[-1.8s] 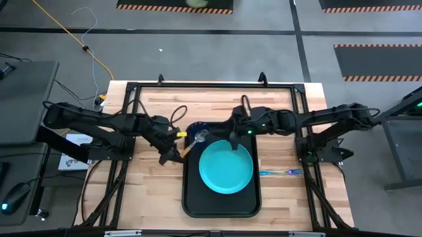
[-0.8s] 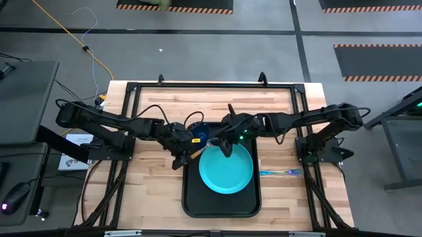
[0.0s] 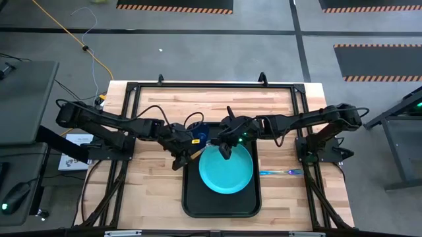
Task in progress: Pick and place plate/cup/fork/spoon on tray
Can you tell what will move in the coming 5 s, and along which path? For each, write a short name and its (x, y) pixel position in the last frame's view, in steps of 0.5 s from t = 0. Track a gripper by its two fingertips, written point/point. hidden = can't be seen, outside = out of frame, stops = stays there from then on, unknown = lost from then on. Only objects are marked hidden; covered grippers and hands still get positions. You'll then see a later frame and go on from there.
spoon with wooden handle: (204, 149) (216, 154) (230, 177) (236, 198) (229, 202) (222, 203) (221, 200) (221, 202) stops
robot's left gripper: (194, 161)/(194, 163) (198, 148)/(197, 155) (200, 116)/(199, 125) (199, 105)/(198, 114) stops
robot's right gripper: (212, 143)/(212, 143) (229, 144)/(229, 144) (254, 180)/(254, 180) (256, 189)/(256, 189) (243, 201)/(243, 201) (237, 204)/(237, 204) (237, 201)/(237, 201) (236, 199)/(237, 199) (238, 204)/(242, 204) (240, 205)/(244, 204) (260, 189)/(264, 187)

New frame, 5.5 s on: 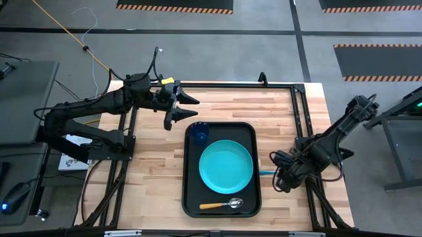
iridescent blue fork: (282, 172) (282, 172) (282, 172) (282, 172) (284, 166) (278, 157) (245, 156) (222, 158) (213, 155) (215, 156) (212, 153)
robot's left gripper: (199, 103)/(198, 113) (199, 103)/(198, 112) (199, 103)/(198, 112) (199, 101)/(198, 110) (199, 101)/(198, 110) (183, 94)/(182, 104) (187, 132)/(188, 135) (183, 150)/(184, 148) (191, 155)/(192, 153) (191, 147)/(192, 146) (190, 149)/(192, 147)
robot's right gripper: (278, 176)/(280, 172) (288, 173)/(289, 168) (286, 176)/(286, 171) (285, 176)/(285, 171) (289, 171)/(289, 170) (287, 157)/(287, 157) (252, 158)/(252, 158) (225, 162)/(225, 162) (219, 156)/(219, 156) (225, 158)/(225, 158) (218, 151)/(218, 151)

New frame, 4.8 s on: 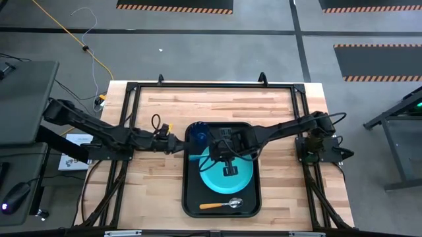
iridescent blue fork: (212, 155) (211, 150) (211, 147) (210, 147) (206, 145) (202, 135) (209, 142) (210, 141) (212, 138) (213, 140) (211, 144)
robot's left gripper: (189, 147)/(191, 145) (195, 149)/(198, 147) (199, 148)/(200, 147) (199, 147)/(200, 147) (193, 146)/(193, 146) (184, 136)/(184, 136) (191, 142)/(191, 142) (192, 142)/(192, 142) stops
robot's right gripper: (219, 155)/(219, 155) (218, 149)/(218, 149) (219, 148)/(219, 148) (220, 149)/(220, 149) (234, 149)/(235, 142) (228, 145)/(231, 142) (225, 140)/(227, 137) (226, 140)/(230, 137) (227, 141)/(229, 139) stops

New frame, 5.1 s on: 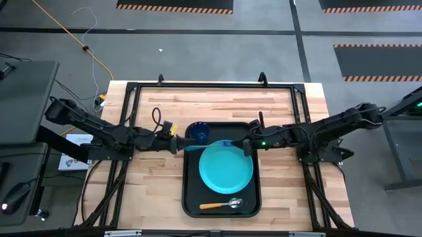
iridescent blue fork: (210, 145) (232, 179) (251, 202) (256, 189) (256, 189) (256, 189) (255, 189) (255, 190) (253, 192) (249, 194) (246, 197)
robot's left gripper: (194, 141)/(195, 141) (196, 136)/(196, 138) (197, 123)/(197, 126) stops
robot's right gripper: (231, 143)/(231, 143) (254, 164)/(254, 164) (268, 195)/(268, 195) (275, 184)/(275, 184) (275, 188)/(275, 188) (276, 188)/(276, 188) (271, 184)/(271, 184) (272, 185)/(272, 185) (273, 186)/(273, 186) (272, 189)/(272, 189) (268, 186)/(268, 186)

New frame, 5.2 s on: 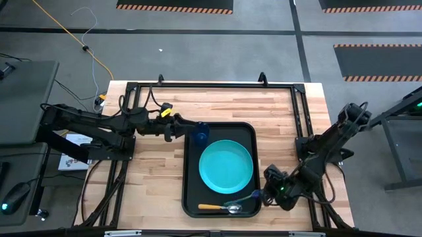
iridescent blue fork: (245, 198) (223, 200) stops
robot's left gripper: (197, 124)/(197, 127) (185, 120)/(180, 125) (168, 114)/(162, 120) (168, 114)/(162, 120) (168, 112)/(163, 117) stops
robot's right gripper: (262, 191)/(262, 191) (237, 198)/(237, 198) (238, 197)/(238, 197) (241, 195)/(241, 195) (239, 198)/(239, 198) (240, 199)/(240, 199) (239, 199)/(244, 199) (246, 196)/(252, 195) (272, 161)/(275, 161) (263, 158)/(263, 158) (257, 165)/(257, 165)

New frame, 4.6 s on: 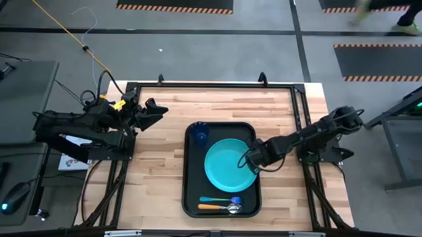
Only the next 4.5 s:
robot's left gripper: (168, 110)/(163, 116) (168, 110)/(163, 116) (166, 106)/(162, 113) (164, 104)/(164, 104) (165, 123)/(165, 123) (161, 128)/(161, 128) (166, 138)/(166, 138) stops
robot's right gripper: (262, 160)/(262, 160) (254, 165)/(254, 165) (264, 157)/(264, 157) (255, 149)/(255, 149) (250, 146)/(250, 146) (247, 146)/(247, 146) (246, 147)/(246, 147) (249, 145)/(249, 145) (265, 141)/(265, 141) (270, 132)/(270, 132)

